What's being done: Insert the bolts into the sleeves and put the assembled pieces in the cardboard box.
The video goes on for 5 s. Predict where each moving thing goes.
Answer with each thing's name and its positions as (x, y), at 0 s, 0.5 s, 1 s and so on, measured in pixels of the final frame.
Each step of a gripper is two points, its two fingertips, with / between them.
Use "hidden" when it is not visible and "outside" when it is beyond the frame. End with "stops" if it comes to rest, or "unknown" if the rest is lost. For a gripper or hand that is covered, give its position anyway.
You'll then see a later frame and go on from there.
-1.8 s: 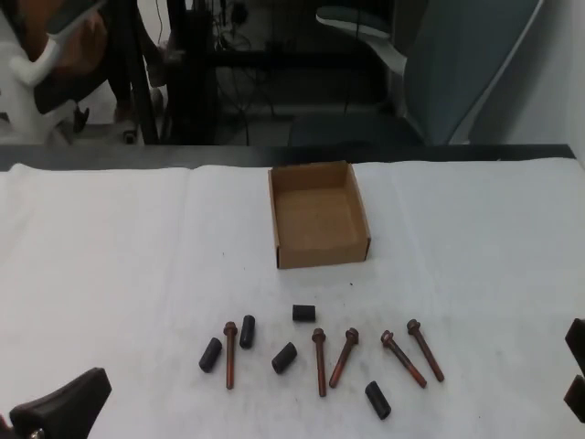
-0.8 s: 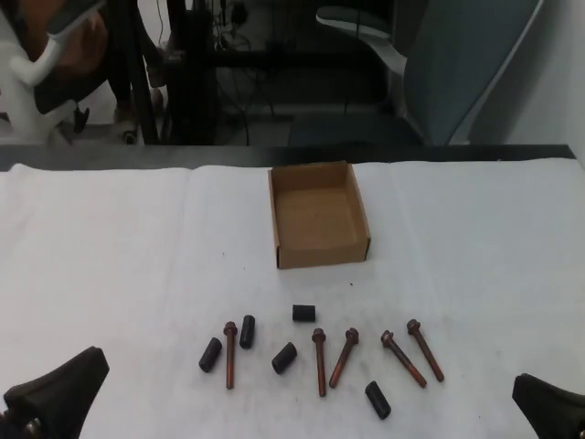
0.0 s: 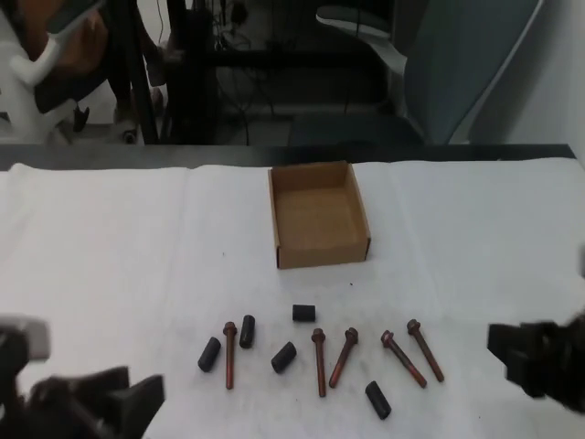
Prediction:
black sleeve: (210, 355) (210, 355) (210, 355) (216, 348) (247, 315) (289, 302) (310, 313) (314, 311) hidden hidden hidden
rusty bolt: (426, 349) (426, 349) (426, 349) (419, 333) (384, 253) (349, 204) (331, 236) (321, 255) (319, 268) (317, 280) (305, 264)
left gripper: (124, 369)/(161, 382) (190, 342)/(225, 348) (193, 351)/(220, 354) (203, 350)/(223, 352) (240, 310)/(257, 320) (286, 292)/(303, 310) (306, 302)/(325, 321) (309, 298)/(328, 317) (307, 292)/(325, 312) (304, 286)/(322, 306) (296, 255)/(312, 272)
right gripper: (495, 327)/(489, 342) (439, 274)/(423, 294) (433, 306)/(412, 319) (421, 313)/(397, 321) (389, 224)/(370, 236) (358, 165)/(340, 184) (342, 190)/(321, 213) (332, 206)/(311, 230) (329, 221)/(306, 248) (326, 235)/(302, 265) (352, 251)/(323, 285)

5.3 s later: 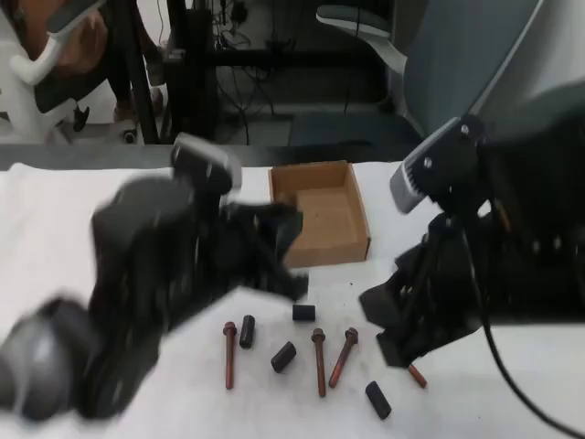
black sleeve: (289, 222) (319, 208) (323, 215) stops
rusty bolt: (287, 225) (318, 211) (323, 215) stops
black sleeve: (378, 400) (378, 400) (376, 400) (365, 385) (379, 309) (385, 310) (388, 317) (385, 326) (380, 339) (379, 339) (377, 333)
rusty bolt: (229, 355) (229, 355) (229, 355) (229, 355) (229, 355) (228, 355) (231, 348) (283, 306) (341, 262) (359, 265) (373, 283)
left gripper: (286, 209)/(299, 221) (316, 195)/(325, 208) (316, 183)/(338, 192) (264, 201)/(301, 212) (177, 307)/(247, 315) (175, 333)/(239, 338) (203, 334)/(241, 337) (275, 285)/(293, 292) (334, 232)/(355, 244) (351, 234)/(373, 248) (364, 251)/(387, 268)
right gripper: (399, 263)/(362, 302) (408, 394)/(372, 378) (395, 413)/(369, 396) (378, 388)/(362, 392) (389, 314)/(371, 327) (395, 314)/(377, 330) (397, 321)/(380, 337) (393, 329)/(374, 349) (388, 341)/(366, 366) (388, 340)/(365, 364) (385, 333)/(363, 358)

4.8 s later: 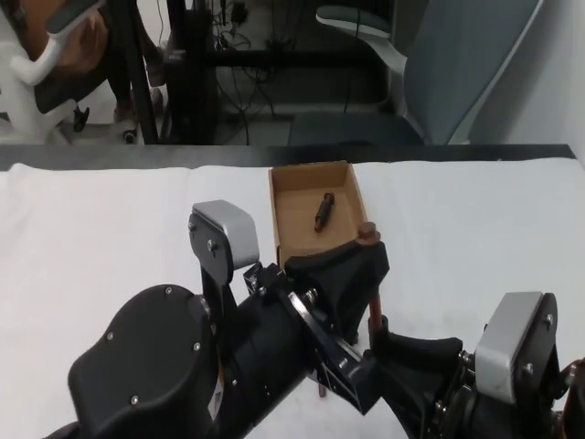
black sleeve: (378, 336) (376, 329) (405, 289) (380, 218) (337, 172) hidden (349, 229) stops
rusty bolt: (372, 275) (374, 293) (405, 283) (380, 220) (337, 183) (337, 220) (348, 224) stops
black sleeve: hidden hidden hidden (259, 333) (259, 333) hidden (248, 330) hidden hidden hidden (326, 336)
rusty bolt: hidden hidden (403, 359) (403, 359) (403, 359) (403, 359) (403, 359) (403, 359) (399, 319) (392, 253) (367, 246)
left gripper: (363, 242)/(386, 259) (365, 262)/(388, 279) (341, 256)/(388, 285) (276, 276)/(320, 301) (201, 316)/(261, 343) (207, 330)/(255, 351) (232, 325)/(248, 329) (211, 274)/(227, 276) (234, 277)/(251, 282) (287, 315)/(306, 327) (320, 326)/(344, 345)
right gripper: (387, 336)/(365, 360) (384, 330)/(361, 355) (412, 286)/(390, 305) (387, 211)/(370, 227) (342, 176)/(326, 188) (340, 204)/(322, 214) (370, 196)/(347, 204) (400, 309)/(379, 321) (408, 310)/(388, 325) (402, 234)/(380, 253) (375, 221)/(353, 241)

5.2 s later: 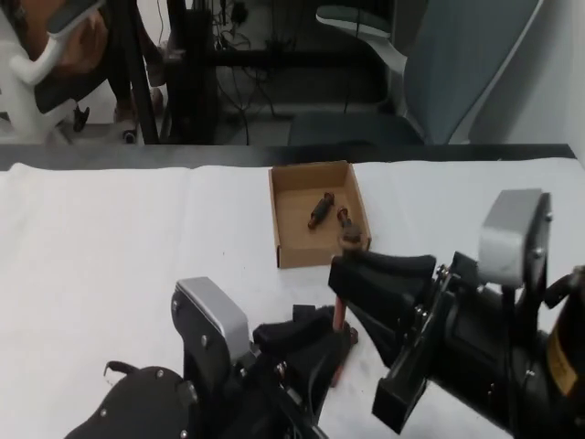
black sleeve: (329, 324) (330, 326) (334, 330) (344, 338) (341, 332) (325, 308) (281, 215) (288, 145) hidden (288, 223) (288, 223)
rusty bolt: (345, 279) (343, 282) (345, 281) (347, 274) (346, 293) (330, 305) (281, 219) (288, 155) hidden (292, 229) (292, 229)
left gripper: (323, 314)/(348, 336) (324, 316)/(349, 337) (327, 319)/(352, 340) (337, 326)/(359, 346) (333, 321)/(357, 340) (317, 296)/(338, 315) (277, 200)/(290, 213) (286, 132)/(299, 144) (285, 134)/(306, 158) (256, 101)/(280, 125) (242, 152)/(276, 175)
right gripper: (352, 253)/(330, 273) (350, 257)/(328, 276) (352, 255)/(330, 275) (355, 247)/(333, 268) (354, 263)/(329, 287) (359, 281)/(319, 322) (380, 259)/(342, 312) (349, 277)/(330, 312) (320, 289)/(308, 323) (307, 301)/(302, 325) (324, 249)/(319, 266)

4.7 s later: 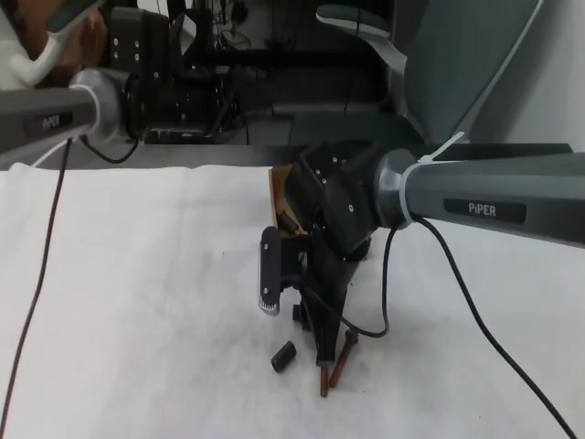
black sleeve: (303, 313) hidden (444, 204) (458, 208) (472, 212) (413, 290) (382, 332) (382, 335) (386, 315) (401, 260) (397, 197)
rusty bolt: (323, 362) (323, 362) (323, 362) (322, 351) (321, 339) (358, 272) (378, 256) (377, 274) (382, 289) (401, 266) (397, 201)
rusty bolt: (344, 358) (344, 358) (344, 358) (351, 363) (358, 368) stops
left gripper: (236, 78)/(261, 101) (247, 201)/(285, 225) (263, 283)/(335, 317) (286, 296)/(331, 317) (308, 310)/(328, 317) (350, 231)/(370, 242) (371, 204)/(394, 221) (373, 221)/(395, 240) (362, 226)/(399, 260) (316, 230)/(364, 282) (265, 272)/(303, 308)
right gripper: (306, 305)/(303, 324) (336, 212)/(329, 228) (452, 206)/(437, 219) (467, 210)/(449, 226) (481, 214)/(462, 232) (421, 291)/(400, 312) (388, 333)/(365, 355) (389, 335)/(365, 358) (394, 309)/(372, 331) (410, 252)/(390, 270) (404, 191)/(386, 204)

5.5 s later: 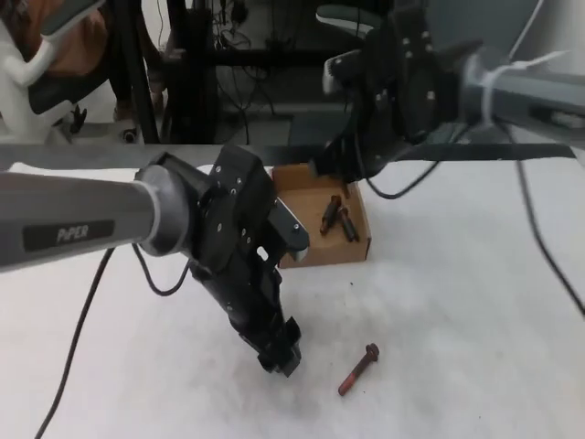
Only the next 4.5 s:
black sleeve: (342, 166) (339, 211) (339, 222) (339, 222) (339, 222) hidden hidden hidden (339, 222) (339, 222)
rusty bolt: (342, 168) (339, 211) (339, 222) (339, 222) (339, 222) hidden hidden hidden (339, 222) (339, 222)
black sleeve: (284, 358) hidden hidden hidden (168, 206) (213, 302) (256, 361) (296, 362) (328, 363) (329, 366)
rusty bolt: (359, 370) (359, 370) (359, 370) (359, 370) (359, 370) (349, 295) (341, 256) (337, 269) (334, 281) (335, 293)
left gripper: (266, 363)/(294, 352) (271, 379)/(301, 354) (274, 334)/(289, 329) (218, 264)/(236, 273) (161, 195)/(184, 218) (206, 292)/(228, 315) (249, 351)/(271, 374) (288, 351)/(310, 376) (319, 353)/(341, 379) (321, 356)/(343, 383)
right gripper: (348, 160)/(333, 169) (356, 174)/(322, 184) (437, 186)/(362, 189) (418, 273)/(362, 264) (399, 361)/(362, 339) (371, 269)/(347, 268) (353, 214)/(333, 227) (349, 218)/(322, 233) (346, 223)/(314, 240) (346, 234)/(314, 252)

